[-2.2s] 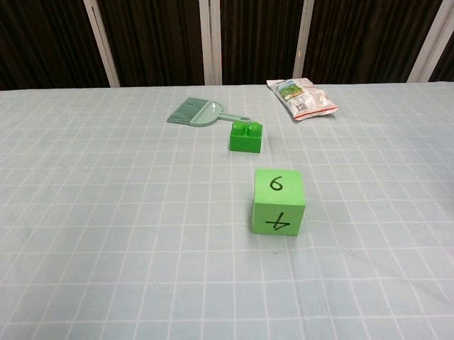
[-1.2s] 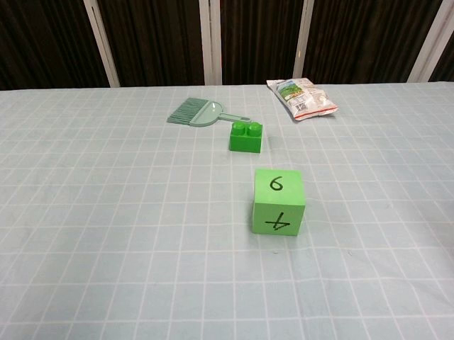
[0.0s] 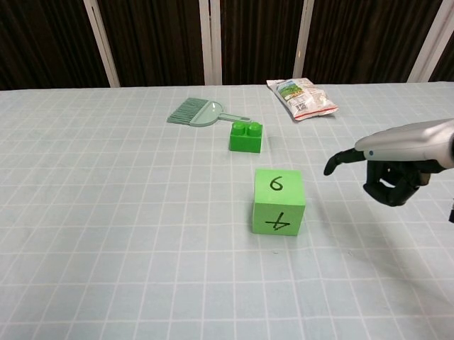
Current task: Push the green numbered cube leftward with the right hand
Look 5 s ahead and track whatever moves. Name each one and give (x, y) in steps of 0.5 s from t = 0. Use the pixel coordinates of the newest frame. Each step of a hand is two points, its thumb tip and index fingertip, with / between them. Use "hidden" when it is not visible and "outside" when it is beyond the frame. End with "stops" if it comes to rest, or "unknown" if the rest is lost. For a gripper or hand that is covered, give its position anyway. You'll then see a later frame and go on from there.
green numbered cube: (278, 202) (278, 202) (278, 202) (270, 199) (263, 198) (247, 202) (233, 205) (220, 212) (210, 218) (204, 229) (199, 237)
five-fingered robot hand: (365, 186)/(326, 174) (343, 210)/(307, 203) (338, 199)/(305, 192) (326, 193)/(295, 188) (311, 185)/(283, 178) (284, 183)/(258, 176) (255, 183)/(232, 175) (239, 190)/(216, 181) (226, 196)/(202, 188) (213, 208)/(187, 201) (202, 219)/(174, 215)

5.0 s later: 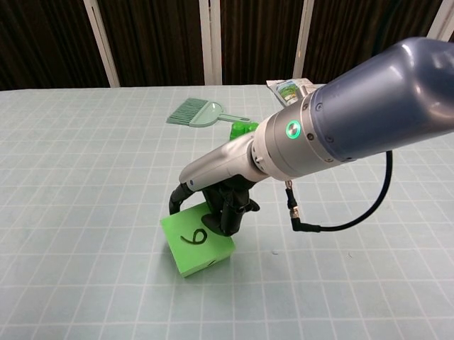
green numbered cube: (199, 237) (179, 246) (172, 232) (172, 232) (172, 232) (172, 232) (172, 232) (172, 231) (171, 230) (165, 226) (160, 221)
five-fingered robot hand: (202, 219)/(174, 215) (173, 234)/(143, 239) (145, 220)/(111, 222) (161, 212)/(127, 218) (195, 207)/(161, 215) (230, 196)/(197, 206) (253, 192)/(221, 204) (251, 205)/(220, 216) (233, 201)/(205, 210) (220, 198)/(193, 206) (210, 193)/(185, 201)

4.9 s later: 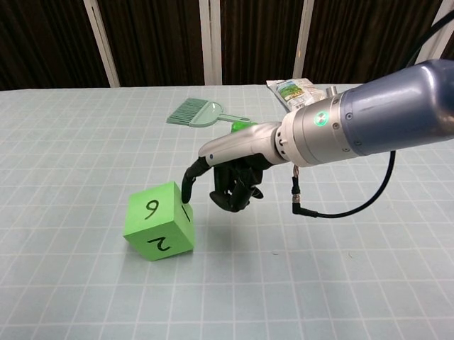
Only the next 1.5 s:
five-fingered robot hand: (211, 195)/(185, 203) (212, 183)/(186, 188) (271, 116)/(239, 78) outside

